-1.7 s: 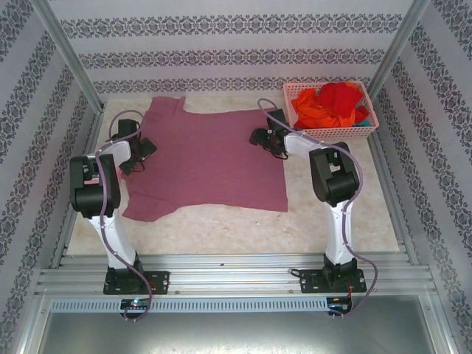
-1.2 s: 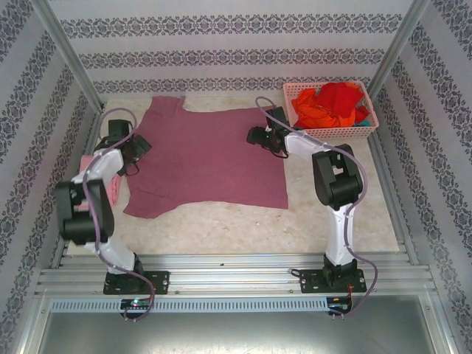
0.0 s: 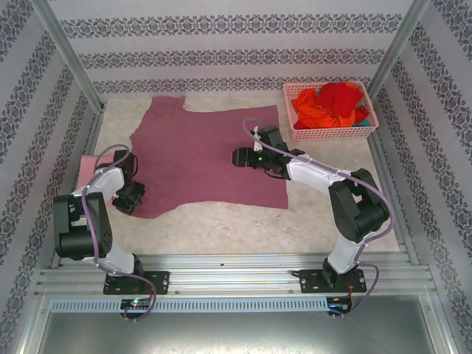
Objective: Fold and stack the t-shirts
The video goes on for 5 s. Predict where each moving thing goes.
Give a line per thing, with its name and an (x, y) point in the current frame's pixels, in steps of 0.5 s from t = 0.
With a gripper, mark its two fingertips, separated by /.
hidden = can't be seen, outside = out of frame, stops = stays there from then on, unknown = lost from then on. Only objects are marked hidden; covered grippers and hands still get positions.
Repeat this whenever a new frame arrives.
robot's left gripper: (131, 210)/(137, 200) (128, 214)/(134, 204) (133, 209)/(134, 208) (135, 211)/(135, 211) (135, 210)/(135, 210) (136, 208)/(136, 208) (135, 210)/(135, 210) (129, 202)/(129, 202) (129, 179)/(129, 179) (131, 159)/(132, 159) (131, 152)/(131, 152)
robot's right gripper: (235, 157)/(251, 159) (235, 157)/(251, 159) (241, 159)/(257, 161) (278, 187)/(291, 195) (285, 204)/(291, 211) (284, 206)/(288, 211) (291, 212)/(291, 212) (303, 206)/(303, 206) (302, 187)/(302, 187) (300, 178)/(300, 178) (297, 169)/(297, 169)

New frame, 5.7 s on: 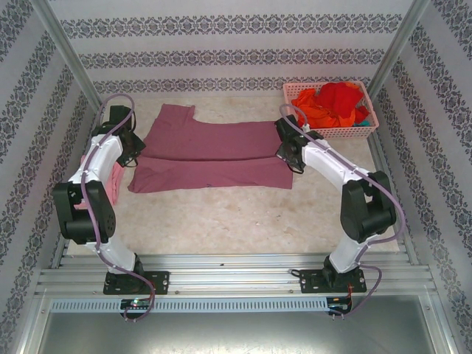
maroon t-shirt: (212, 153) (212, 153) (212, 153) (212, 153) (212, 158) (215, 164) (218, 172) stops
robot's left gripper: (132, 155)/(132, 155) (134, 154)/(134, 154) (129, 159)/(146, 145) (142, 178)/(158, 162) (139, 191)/(154, 175) (139, 203)/(155, 187) (156, 196)/(163, 187) (162, 187)/(164, 183) (168, 182)/(168, 182) (157, 195)/(165, 184) (163, 183)/(176, 171)
robot's right gripper: (293, 157)/(293, 157) (293, 159)/(293, 159) (284, 152)/(297, 161) (263, 167)/(277, 174) (273, 177)/(286, 184) (281, 190)/(294, 198) (257, 176)/(271, 181) (253, 177)/(267, 181) (253, 177)/(267, 181) (256, 174)/(270, 178) (263, 172)/(276, 178)

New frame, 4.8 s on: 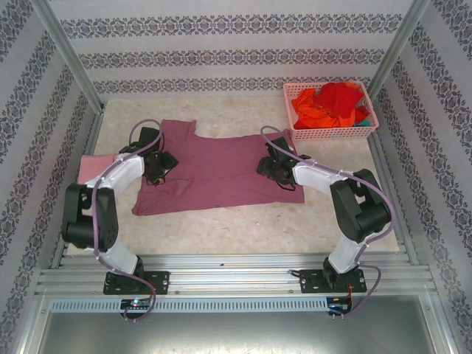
maroon t-shirt: (218, 172) (217, 179) stops
robot's left gripper: (161, 178)/(173, 166) (161, 195)/(175, 183) (154, 167)/(171, 152) (155, 146)/(163, 138) (155, 148)/(162, 141) (153, 150)/(160, 143) (156, 146)/(156, 146) (156, 143)/(156, 143) (155, 141)/(155, 141) (156, 144)/(156, 144) (156, 147)/(156, 147)
robot's right gripper: (263, 169)/(276, 174) (269, 184)/(282, 190) (269, 175)/(282, 181) (266, 173)/(279, 179) (265, 176)/(279, 182) (265, 176)/(278, 182) (265, 177)/(279, 183) (276, 152)/(288, 159) (281, 146)/(289, 153) (282, 140)/(288, 144) (278, 142)/(285, 146)

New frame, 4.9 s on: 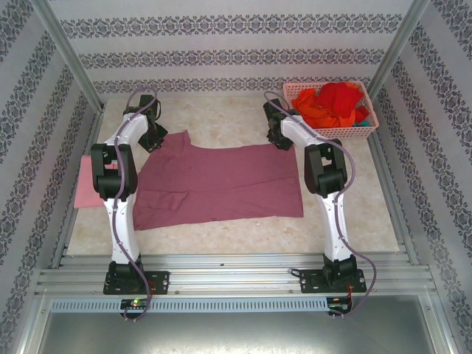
maroon t-shirt: (216, 183) (216, 182) (216, 183) (216, 185) (216, 188) (216, 193) (216, 197) (216, 201) stops
robot's left gripper: (156, 146)/(156, 146) (156, 148)/(156, 148) (154, 143)/(154, 143) (148, 140)/(148, 140) (145, 151)/(145, 151) (143, 162)/(143, 162) (140, 179)/(141, 179) (140, 193)/(140, 193) (138, 195)/(138, 195) (139, 207)/(139, 206) (130, 215)/(145, 202)
robot's right gripper: (279, 141)/(286, 145) (279, 142)/(284, 145) (282, 146)/(282, 146) (286, 146)/(286, 146) (288, 153)/(288, 153) (292, 163)/(292, 163) (293, 168)/(293, 168) (292, 171)/(292, 171) (290, 173)/(290, 173) (289, 184)/(289, 184) (284, 180)/(297, 185)

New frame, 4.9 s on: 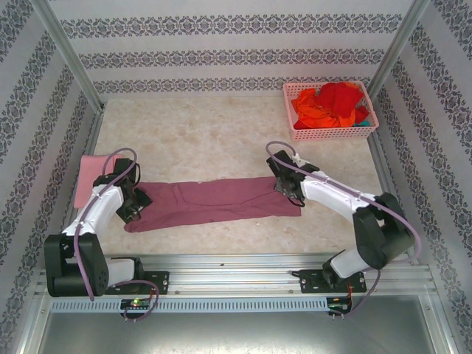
maroon t-shirt: (214, 202) (214, 202) (214, 203) (215, 204) (215, 203) (215, 203) (216, 203) (221, 192) (226, 185) (226, 185) (231, 181)
robot's left gripper: (133, 216)/(145, 206) (139, 206)/(154, 192) (142, 205)/(157, 191) (142, 205)/(157, 191) (144, 204)/(158, 189) (145, 207)/(160, 193) (146, 207)/(161, 193) (157, 168)/(171, 155) (169, 146)/(187, 134) (185, 149)/(191, 146) (196, 145)/(203, 141)
robot's right gripper: (284, 184)/(297, 189) (269, 176)/(281, 179) (281, 195)/(291, 198) (291, 212)/(299, 214) (284, 195)/(294, 199) (277, 183)/(287, 186) (269, 194)/(279, 197) (270, 201)/(280, 205) (259, 190)/(272, 192) (260, 182)/(273, 184) (257, 196)/(269, 197)

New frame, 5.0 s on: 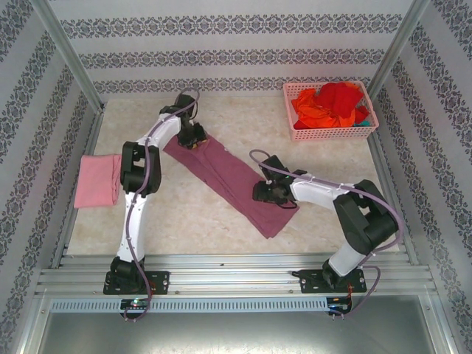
maroon t-shirt: (231, 181) (215, 171) (206, 171) (200, 173) (202, 172) (211, 166) (221, 161) stops
robot's left gripper: (196, 145)/(202, 142) (192, 132)/(212, 122) (151, 122)/(171, 108) (152, 187)/(171, 171) (153, 208)/(172, 192) (161, 203)/(180, 189) (165, 193)/(184, 182) (160, 179)/(181, 174) (149, 182)/(173, 177) (149, 187)/(173, 183) (150, 189)/(173, 185)
robot's right gripper: (257, 195)/(269, 197) (223, 196)/(234, 197) (202, 204)/(214, 203) (209, 148)/(220, 148) (191, 140)/(199, 141) (215, 133)/(222, 137) (226, 127)/(236, 130) (223, 157)/(237, 149) (209, 222)/(211, 207) (214, 229)/(215, 218) (215, 217)/(215, 217)

